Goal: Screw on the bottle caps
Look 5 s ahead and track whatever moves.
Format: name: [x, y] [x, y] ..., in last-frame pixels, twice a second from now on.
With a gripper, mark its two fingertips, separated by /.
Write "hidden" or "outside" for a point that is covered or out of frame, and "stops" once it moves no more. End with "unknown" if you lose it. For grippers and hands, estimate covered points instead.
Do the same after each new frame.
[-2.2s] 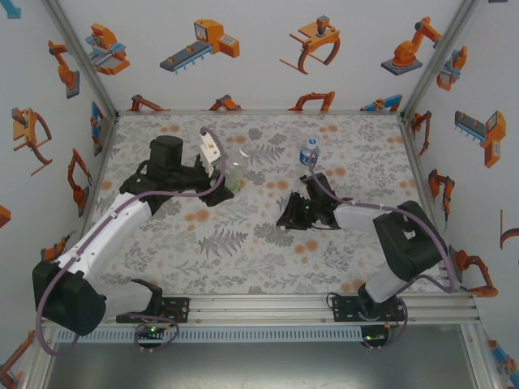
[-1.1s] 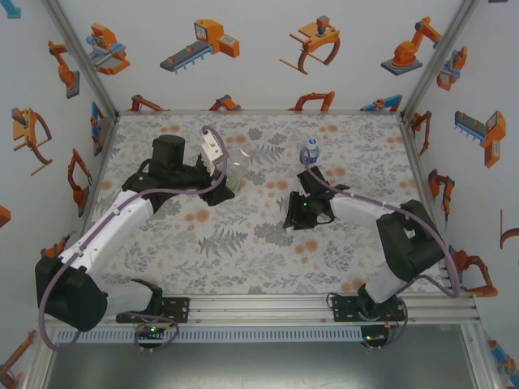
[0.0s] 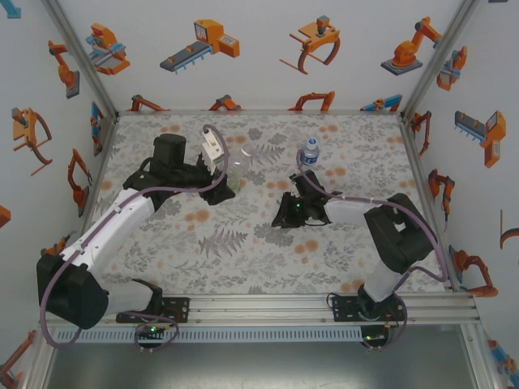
clear plastic bottle: [234, 170] [234, 170] [234, 170] [234, 170] [234, 171] [234, 171] [234, 171] [234, 171] [236, 172] [236, 181] [235, 193]
robot's left gripper: [231, 169]/[239, 183] [230, 170]/[239, 183] [230, 169]/[238, 183] [230, 170]/[238, 184] [230, 170]/[238, 184] [230, 171]/[239, 184] [230, 171]/[238, 184] [230, 171]/[238, 184] [230, 171]/[239, 184] [238, 181]/[243, 198] [237, 186]/[240, 206]
robot's right gripper: [275, 212]/[279, 214] [283, 212]/[291, 215] [292, 214]/[301, 216] [276, 205]/[288, 204] [274, 208]/[285, 207] [275, 212]/[285, 211] [274, 214]/[284, 213] [274, 216]/[284, 215] [275, 215]/[284, 214] [274, 195]/[283, 192] [275, 192]/[281, 183]

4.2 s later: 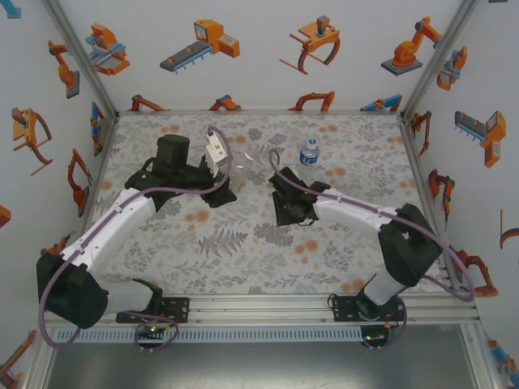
clear plastic bottle: [237, 173] [236, 186] [235, 198] [235, 208] [235, 211] [235, 211] [234, 212] [234, 214] [234, 214] [235, 212] [235, 209]
blue and white bottle cap: hidden hidden hidden [273, 208] [266, 210] [263, 209] [262, 211] [262, 215] [262, 215] [261, 210] [260, 205]
robot's left gripper: [233, 173]/[241, 187] [240, 187]/[244, 205] [236, 192]/[238, 213] [237, 201]/[237, 222] [239, 205]/[237, 226] [238, 205]/[237, 226] [240, 207]/[238, 228] [242, 216]/[239, 236] [240, 216]/[237, 236] [237, 210]/[237, 229] [239, 205]/[239, 225]
robot's right gripper: [276, 210]/[285, 209] [274, 191]/[282, 185] [274, 197]/[279, 187] [266, 213]/[267, 200] [261, 214]/[261, 200] [258, 212]/[258, 199] [257, 215]/[256, 201] [256, 224]/[254, 211] [254, 218]/[255, 206] [260, 194]/[267, 196] [261, 185]/[272, 191]

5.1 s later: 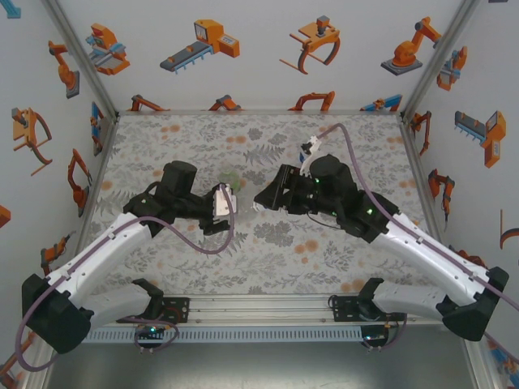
robot's right gripper: [263, 182]/[277, 186] [260, 202]/[268, 183] [259, 218]/[260, 199] [258, 214]/[259, 202] [261, 193]/[267, 188] [269, 186]/[275, 189] [262, 193]/[271, 181] [260, 218]/[261, 196] [258, 215]/[257, 203] [259, 194]/[265, 189] [268, 186]/[275, 189]

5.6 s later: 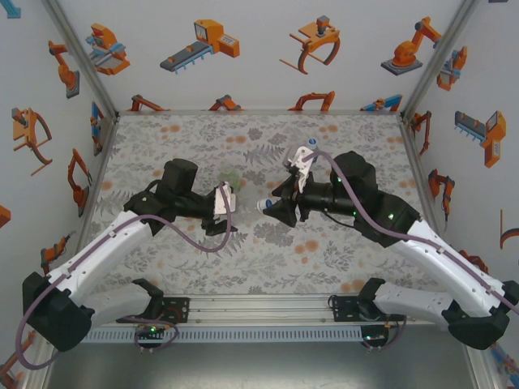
robot's right gripper: [261, 199]/[268, 183] [258, 217]/[259, 196] [259, 219]/[258, 202] [259, 218]/[259, 203] [258, 207]/[262, 197] [267, 190]/[273, 193] [268, 185]/[281, 184] [262, 216]/[265, 193] [258, 221]/[258, 203] [257, 211]/[259, 200] [267, 192]/[273, 195]

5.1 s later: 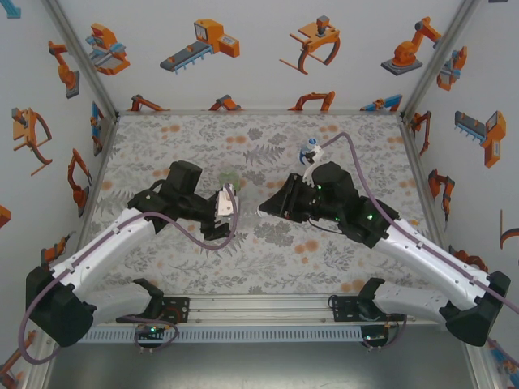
robot's right gripper: [267, 192]/[273, 195] [269, 191]/[278, 184] [260, 220]/[261, 200] [259, 218]/[259, 202] [257, 206]/[260, 196] [264, 191]/[270, 194] [267, 188]/[277, 181] [262, 221]/[263, 200] [260, 219]/[260, 207] [259, 199]/[265, 193] [265, 190]/[272, 193]

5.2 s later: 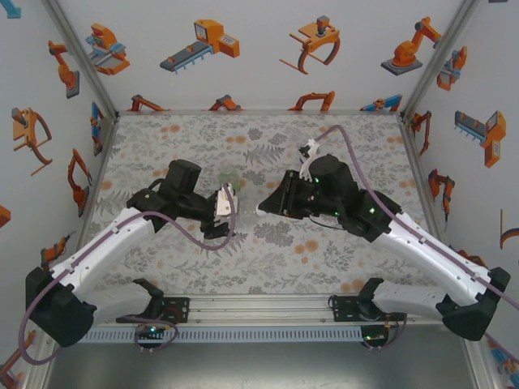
clear plastic bottle: [237, 211] [237, 212] [238, 214] [238, 214] [236, 211] [236, 208] [237, 207] [236, 206] [241, 203] [258, 188] [275, 172]
blue and white bottle cap: [262, 209] [263, 211] [264, 213] [264, 214] [262, 209] [262, 206] [262, 203] [259, 200] hidden hidden [282, 152]
robot's left gripper: [244, 211]/[242, 230] [247, 213]/[244, 233] [247, 213]/[244, 234] [247, 214]/[244, 234] [244, 210]/[242, 230] [243, 206]/[243, 226] [245, 206]/[244, 225] [243, 204]/[244, 223] [244, 195]/[245, 227] [235, 183]/[244, 213] [227, 175]/[242, 201]
robot's right gripper: [266, 189]/[273, 192] [264, 203]/[272, 185] [260, 219]/[261, 202] [260, 216]/[260, 204] [262, 197]/[268, 194] [263, 190]/[271, 192] [262, 182]/[271, 185] [260, 183]/[267, 185] [263, 174]/[271, 175] [275, 148]/[285, 147] [273, 134]/[282, 131]

